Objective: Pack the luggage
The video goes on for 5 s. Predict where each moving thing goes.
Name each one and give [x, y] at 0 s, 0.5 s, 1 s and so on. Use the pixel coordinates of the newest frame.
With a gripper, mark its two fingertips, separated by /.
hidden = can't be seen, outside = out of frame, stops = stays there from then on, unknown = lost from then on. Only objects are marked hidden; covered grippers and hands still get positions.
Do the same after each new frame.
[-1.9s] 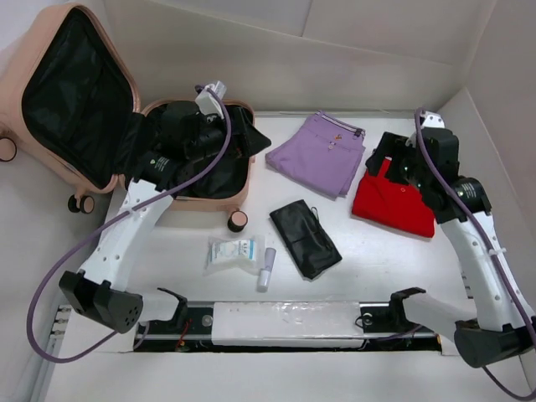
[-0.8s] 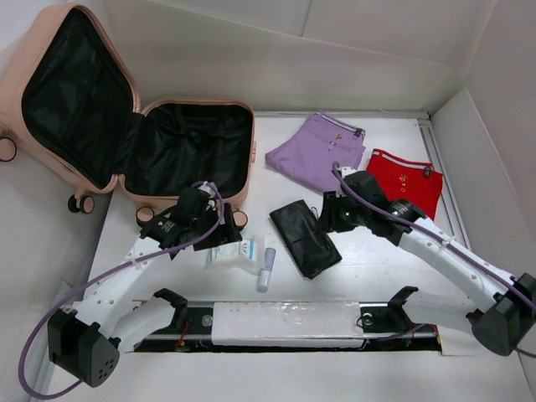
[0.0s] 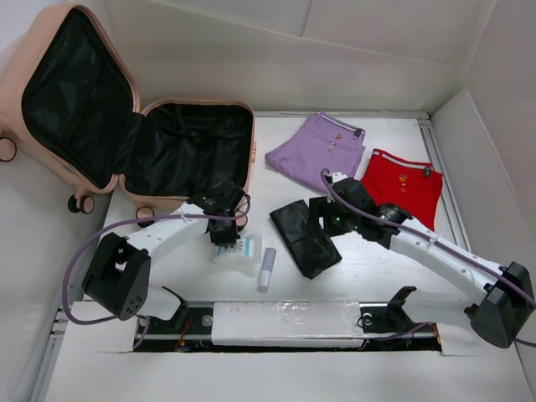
clear packet with white and blue label: [236, 252] [237, 180] [182, 167] [185, 157] hidden [185, 157] [185, 157] [185, 157] hidden hidden hidden
black leather pouch: [305, 239] [305, 239] [305, 238] [300, 222] [278, 162] [218, 161] [204, 162] stops
small lavender bottle: [266, 269] [266, 269] [266, 269] [266, 269] [266, 269] [266, 269] [266, 269] [270, 271] [251, 212] [225, 136] [219, 148]
robot's left gripper: [230, 245]/[233, 245] [223, 178]/[226, 177] [185, 168]/[209, 155] [223, 206]/[245, 202] [212, 157]/[235, 151] [212, 187]/[236, 182] [253, 246]/[279, 252] [265, 267]/[281, 273] [267, 263]/[276, 266] [229, 136]/[238, 133] [206, 158]/[219, 153]
robot's right gripper: [306, 229]/[325, 226] [309, 236]/[330, 233] [311, 239]/[333, 238] [317, 235]/[318, 235] [287, 166]/[289, 166] [256, 150]/[275, 155] [331, 194]/[350, 197] [340, 200]/[361, 204] [343, 201]/[363, 205] stops

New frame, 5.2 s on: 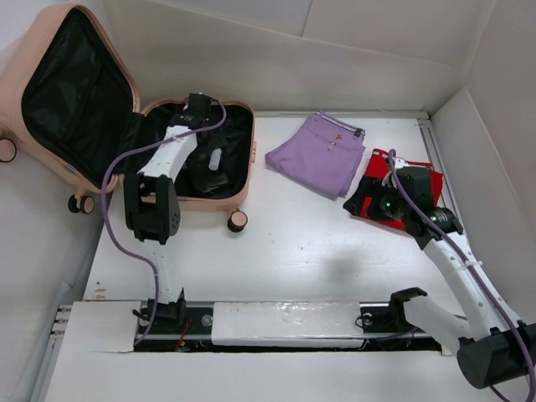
folded purple garment: [319, 155] [319, 155] [319, 155] [320, 154] [324, 149] [294, 137] [231, 127] [205, 148] [200, 155] stops
robot's left gripper: [200, 155]/[221, 148] [293, 154]/[312, 149] [300, 192]/[315, 177] [307, 184]/[316, 167] [311, 173]/[312, 171] [292, 128]/[294, 125] [197, 123]/[199, 121] [160, 148]/[162, 146] [142, 136]/[161, 118] [303, 174]/[327, 175] [314, 223]/[336, 227]
robot's right gripper: [345, 205]/[365, 208] [357, 196]/[375, 200] [355, 209]/[377, 212] [353, 216]/[373, 218] [355, 221]/[375, 221] [354, 209]/[374, 208] [347, 204]/[367, 204] [345, 203]/[365, 203] [350, 198]/[373, 201] [408, 206]/[409, 207] [430, 226]/[440, 240]

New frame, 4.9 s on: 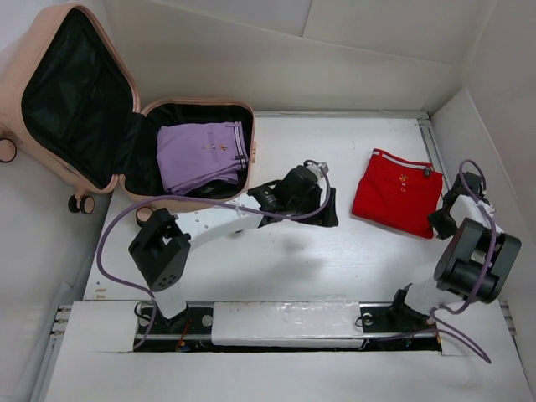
folded purple garment: [200, 156] [200, 156] [200, 156] [200, 156] [200, 156] [200, 156] [199, 156] [195, 157] [189, 157] stops
folded red garment: [398, 193] [380, 178] [375, 183] [375, 183] [375, 182] [355, 172] [246, 135] [206, 143] [191, 148] stops
robot's left gripper: [315, 218]/[337, 222] [312, 221]/[334, 225] [326, 201]/[349, 199] [339, 208]/[357, 202] [348, 199]/[355, 194] [331, 172]/[334, 171] [194, 128]/[196, 126] [172, 146]/[174, 143] [135, 151]/[151, 132] [73, 138]/[91, 104] [54, 181]/[74, 152]
robot's right gripper: [433, 228]/[439, 236] [395, 217]/[404, 225] [382, 210]/[395, 221] [373, 208]/[388, 217] [360, 210]/[376, 215] [363, 202]/[379, 206] [365, 203]/[381, 208] [365, 205]/[381, 210] [359, 209]/[377, 213] [346, 229]/[346, 229] [319, 242]/[330, 235]

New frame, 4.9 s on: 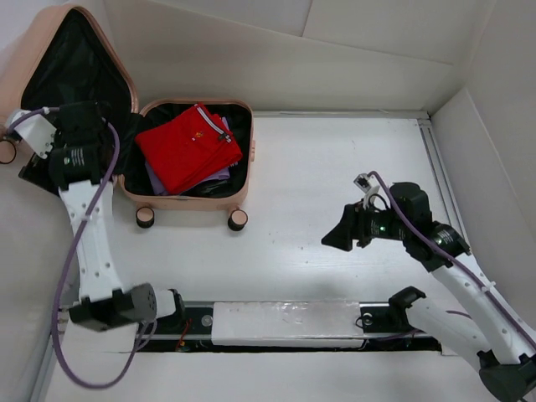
pink hard-shell suitcase: [126, 122] [126, 122] [126, 122] [142, 125] [186, 147] [186, 147] [193, 148] [209, 149] [252, 153] [268, 153] [268, 153]
robot's left gripper: [52, 188]/[71, 156] [36, 184]/[51, 156] [40, 159]/[48, 144] [111, 136]/[114, 134] [247, 174]/[278, 171] [139, 107]/[157, 84] [105, 134]/[116, 111] [140, 168]/[147, 152] [219, 219]/[230, 210] [221, 165]/[242, 156] [183, 89]/[195, 75]
robot's right gripper: [322, 240]/[333, 234] [315, 242]/[327, 232] [313, 242]/[326, 232] [313, 243]/[326, 233] [306, 237]/[321, 231] [299, 206]/[310, 203] [252, 158]/[274, 158] [274, 142]/[295, 149] [327, 131]/[340, 139] [347, 125]/[366, 135] [349, 174]/[349, 174]

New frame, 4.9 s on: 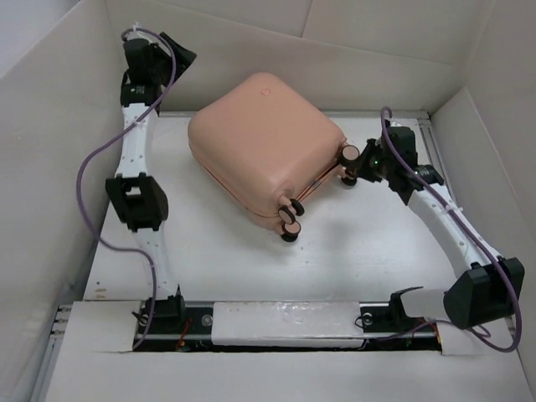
pink hard-shell suitcase: [268, 153] [268, 153] [280, 162] [288, 170] [286, 173] [286, 173] [286, 173] [287, 172] [287, 172] stops
robot's left gripper: [179, 70]/[192, 55] [199, 124]/[208, 112] [203, 162]/[213, 151] [218, 222]/[233, 214] [217, 217]/[226, 213] [233, 228]/[245, 222] [236, 239]/[244, 235] [237, 234]/[245, 229] [237, 226]/[244, 222] [245, 224]/[250, 222] [246, 223]/[251, 221]
robot's right gripper: [351, 167]/[351, 167] [340, 182]/[340, 182] [335, 182]/[335, 182] [324, 120]/[324, 120] [332, 146]/[333, 145] [319, 243]/[324, 241] [308, 244]/[315, 240] [303, 238]/[311, 232] [306, 235]/[313, 229] [307, 236]/[313, 231] [311, 233]/[311, 233]

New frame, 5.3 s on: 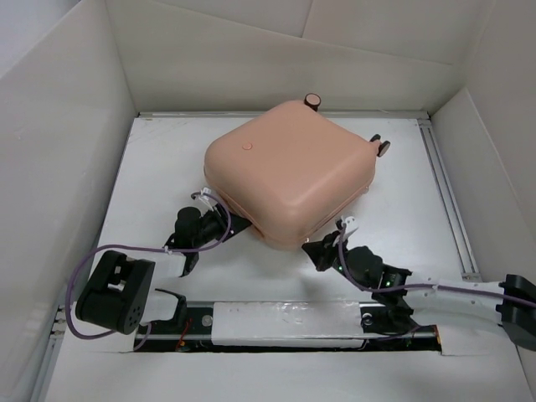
pink hard-shell suitcase: [291, 171] [299, 178] [304, 185] [304, 189] [304, 189] [299, 181] [287, 167] [277, 160] stops
robot's left gripper: [246, 223]/[251, 221] [249, 225]/[253, 223] [241, 228]/[245, 226] [245, 236]/[249, 234] [230, 223]/[242, 218] [237, 211]/[240, 209] [247, 225]/[250, 224] [247, 220]/[255, 219] [193, 175]/[208, 159] [198, 171]/[209, 155] [208, 162]/[212, 156]
robot's right gripper: [301, 247]/[301, 247] [266, 252]/[266, 252] [237, 251]/[247, 248] [300, 252]/[300, 252] [368, 229]/[368, 229] [368, 219]/[368, 219] [348, 159]/[348, 159] [339, 197]/[339, 197] [305, 231]/[316, 228] [297, 225]/[304, 223] [302, 227]/[302, 227]

